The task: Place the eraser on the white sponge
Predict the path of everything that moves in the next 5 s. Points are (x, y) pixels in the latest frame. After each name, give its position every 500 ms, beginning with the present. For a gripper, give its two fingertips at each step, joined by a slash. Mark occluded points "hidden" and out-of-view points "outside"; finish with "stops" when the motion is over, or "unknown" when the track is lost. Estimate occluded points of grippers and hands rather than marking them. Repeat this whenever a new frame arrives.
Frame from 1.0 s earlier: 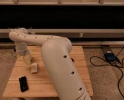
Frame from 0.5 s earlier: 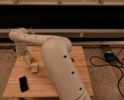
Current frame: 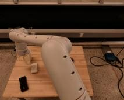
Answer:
black eraser: (24, 84) (24, 84) (24, 84) (24, 84) (24, 84) (24, 84) (24, 84) (24, 84) (24, 84) (23, 83) (24, 81)
robot's right gripper: (28, 66)/(18, 59) (28, 66)/(18, 59) (25, 65)/(15, 59) (16, 68)/(2, 63) (14, 76)/outside (17, 83)/outside (19, 87)/(2, 90) (23, 88)/(8, 89) (26, 87)/(12, 87) (27, 88)/(14, 88) (24, 87)/(19, 87)

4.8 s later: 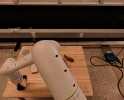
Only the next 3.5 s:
black eraser: (22, 83) (26, 78) (29, 73) (32, 69) (33, 68) (34, 66) (34, 65) (33, 66)
robot's right gripper: (25, 88)/(17, 88) (23, 85)/(22, 84) (27, 78)/(26, 77) (29, 73)/(29, 73) (31, 71)/(30, 71) (35, 72)/(28, 68) (36, 71)/(27, 66) (35, 70)/(27, 66)

